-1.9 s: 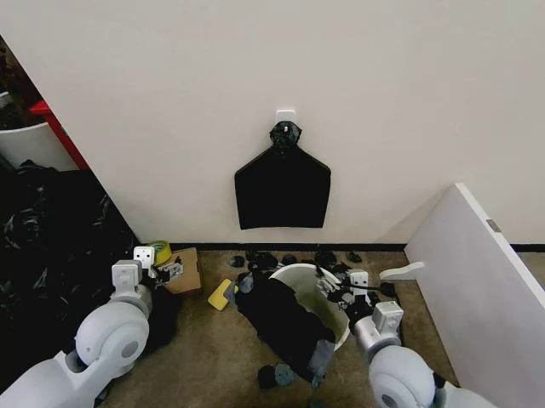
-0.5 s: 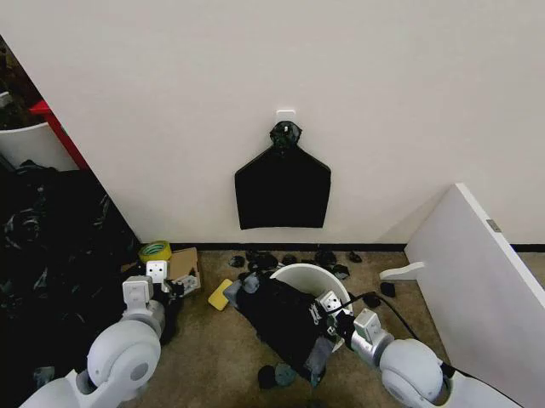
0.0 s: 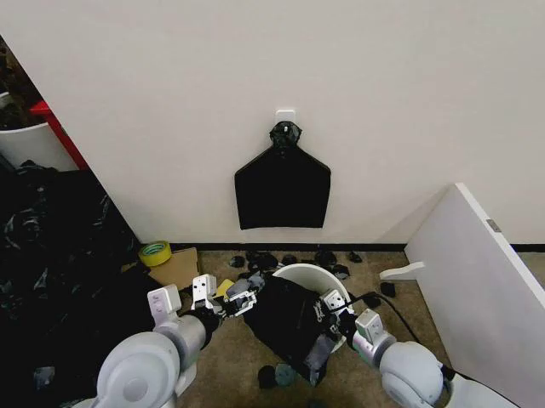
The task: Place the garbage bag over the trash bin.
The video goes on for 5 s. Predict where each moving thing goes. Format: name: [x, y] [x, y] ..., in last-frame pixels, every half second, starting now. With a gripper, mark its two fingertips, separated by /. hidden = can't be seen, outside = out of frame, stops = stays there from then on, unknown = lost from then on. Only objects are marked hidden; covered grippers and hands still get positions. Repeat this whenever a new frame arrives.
black garbage bag: [284, 323] [285, 323] [286, 322] [285, 322] [286, 323] [286, 323] [286, 323] [284, 324] [272, 315] [262, 304] [260, 298]
white trash bin: [307, 311] [307, 311] [307, 311] [307, 311] [307, 311] [307, 311] [307, 311] [305, 323] [281, 319] [264, 312] [262, 304]
robot's left gripper: [223, 298]/[256, 289] [223, 318]/[255, 303] [231, 323]/[264, 310] [243, 341]/[276, 326] [254, 338]/[285, 322] [260, 339]/[291, 326] [265, 340]/[287, 330] [270, 338]/[276, 335] [250, 330]/[250, 330] [214, 306]/[214, 306] [217, 301]/[217, 301]
robot's right gripper: [306, 292]/[306, 293] [306, 294]/[306, 294] [308, 294]/[308, 294] [310, 293]/[310, 293] [309, 296]/[309, 296] [307, 297]/[307, 297] [307, 297]/[307, 298] [307, 298]/[307, 298] [308, 291]/[308, 291] [317, 278]/[317, 278] [314, 272]/[305, 281]

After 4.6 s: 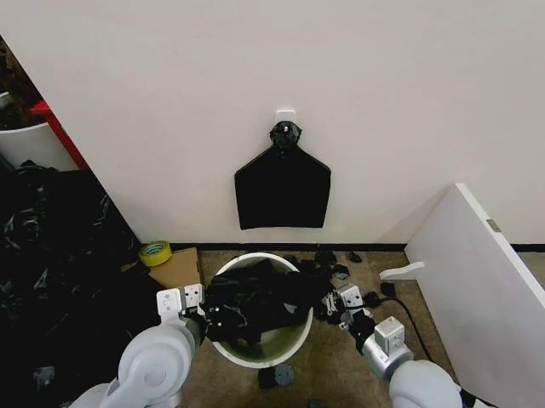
black garbage bag: [260, 301] [260, 297] [260, 294] [263, 289] [269, 293] [270, 295] [273, 300] [279, 303] [279, 297] [275, 289] [271, 281]
white trash bin: [261, 310] [262, 302] [263, 293] [266, 287] [272, 291] [274, 295] [277, 301] [284, 316] [285, 320] [277, 304] [269, 288]
robot's left gripper: [215, 308]/[216, 308] [216, 298]/[216, 298] [222, 289]/[222, 289] [228, 283]/[228, 283] [233, 288]/[233, 288] [233, 290]/[233, 290] [232, 292]/[232, 292] [242, 304]/[242, 304] [239, 294]/[239, 294] [230, 277]/[230, 277] [228, 272]/[228, 272]
robot's right gripper: [319, 280]/[319, 280] [313, 266]/[302, 282] [304, 254]/[291, 292] [293, 242]/[281, 284] [281, 252]/[282, 281] [280, 265]/[283, 276] [285, 263]/[285, 263] [309, 245]/[309, 246] [317, 248]/[315, 251] [329, 227]/[322, 253] [326, 207]/[310, 248]

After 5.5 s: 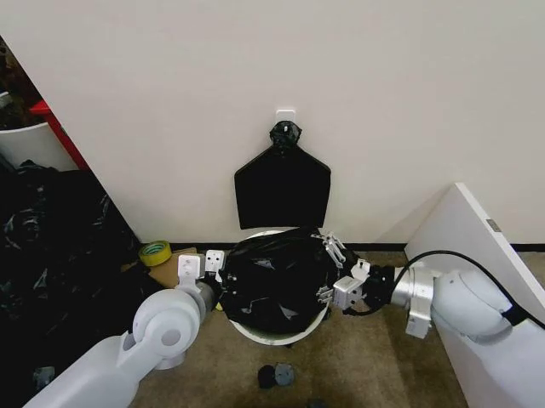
black garbage bag: [276, 280] [278, 281] [278, 282] [277, 287] [276, 292] [274, 289] [271, 279] [269, 257] [270, 247] [272, 250] [274, 251]
white trash bin: [275, 287] [278, 288] [279, 290] [279, 295] [281, 306] [281, 310] [279, 294] [282, 271] [287, 263] stops
robot's left gripper: [235, 272]/[236, 272] [239, 274]/[239, 274] [238, 276]/[239, 276] [238, 279]/[238, 279] [241, 282]/[241, 282] [241, 277]/[241, 277] [239, 264]/[239, 264] [233, 249]/[233, 249] [246, 259]/[247, 259] [246, 263]/[247, 263] [250, 263]/[250, 263]
robot's right gripper: [296, 241]/[294, 281] [289, 246]/[294, 281] [279, 248]/[281, 270] [262, 252]/[261, 255] [257, 230]/[257, 230] [297, 220]/[296, 220] [313, 234]/[311, 239] [353, 211]/[330, 216] [334, 242]/[298, 251] [356, 222]/[316, 235] [330, 245]/[302, 254]

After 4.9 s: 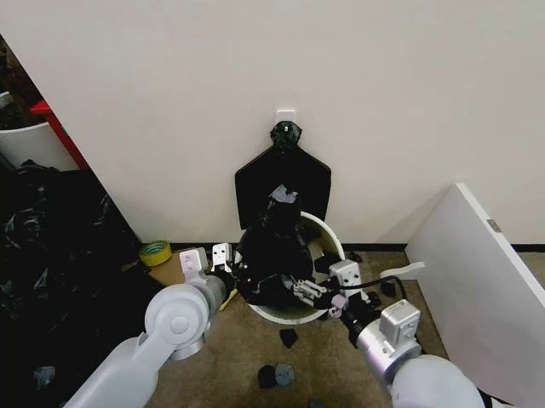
black garbage bag: [274, 252] [273, 249] [272, 247] [272, 242] [273, 241] [273, 240] [275, 240] [277, 241] [278, 240] [282, 238] [288, 236]
white trash bin: [290, 267] [287, 263] [284, 261] [276, 263] [276, 264] [276, 265] [278, 266] [281, 268] stops
robot's left gripper: [249, 263]/[249, 263] [247, 261]/[247, 261] [245, 258]/[245, 258] [236, 259]/[237, 259] [229, 258]/[229, 258] [232, 259]/[233, 259] [239, 261]/[239, 261] [242, 261]/[242, 261] stops
robot's right gripper: [343, 234]/[310, 244] [315, 265]/[305, 268] [310, 279]/[310, 279] [324, 261]/[324, 261] [345, 256]/[345, 256] [318, 235]/[313, 236] [319, 233]/[294, 246] [321, 237]/[307, 243] [315, 237]/[315, 237] [328, 220]/[328, 220] [359, 219]/[359, 219]

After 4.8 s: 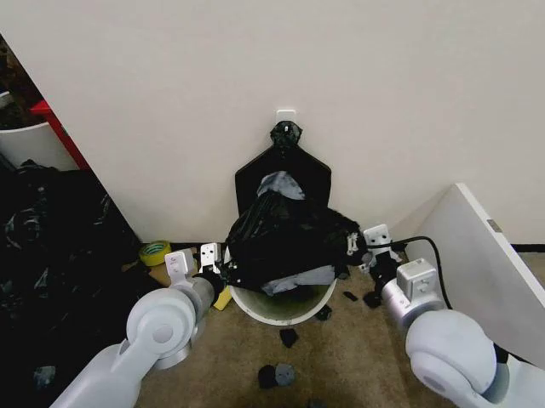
black garbage bag: [287, 237] [289, 234] [275, 222] [269, 217] [274, 220] [277, 222] [278, 223] [279, 224] [268, 222] [257, 220] [261, 224]
white trash bin: [281, 270] [282, 269] [267, 252] [261, 245] [265, 248] [268, 250] [269, 251] [270, 252] [263, 243] [255, 234] [259, 237]
robot's left gripper: [240, 262]/[241, 262] [241, 260]/[241, 260] [228, 245]/[228, 245] [221, 241]/[221, 241] [227, 245]/[227, 245] [229, 247]/[229, 247] [228, 247]/[229, 247] [231, 248]/[231, 248] [229, 246]/[229, 245] [217, 233]/[217, 233] [224, 233]/[224, 233]
robot's right gripper: [345, 220]/[345, 220] [359, 228]/[359, 228] [353, 236]/[342, 239] [349, 241]/[318, 253] [334, 215]/[300, 240] [326, 225]/[311, 236] [328, 230]/[302, 253] [323, 230]/[315, 238] [307, 233]/[307, 233] [291, 274]/[291, 274] [292, 290]/[292, 290]

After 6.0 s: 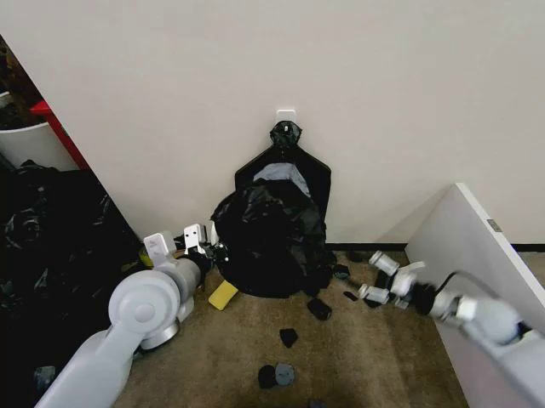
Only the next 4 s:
black garbage bag: [270, 233] [279, 250] [286, 260] [293, 267] [297, 272] [306, 290] [303, 272] [300, 261] [297, 261]
white trash bin: [267, 243] [278, 259] [285, 268] [291, 275] [295, 280] [305, 288] [301, 276] [296, 266] [294, 265]
robot's left gripper: [231, 244]/[231, 244] [237, 237]/[237, 237] [242, 250]/[242, 250] [249, 257]/[249, 257] [256, 263]/[256, 263] [265, 261]/[265, 261] [259, 252]/[259, 252] [249, 240]/[249, 240] [251, 247]/[251, 247]
robot's right gripper: [354, 247]/[345, 269] [358, 198]/[333, 219] [340, 210]/[322, 236] [334, 211]/[327, 220] [336, 212]/[336, 212] [345, 241]/[345, 241] [369, 203]/[356, 211] [403, 189]/[367, 196] [379, 187]/[343, 207]

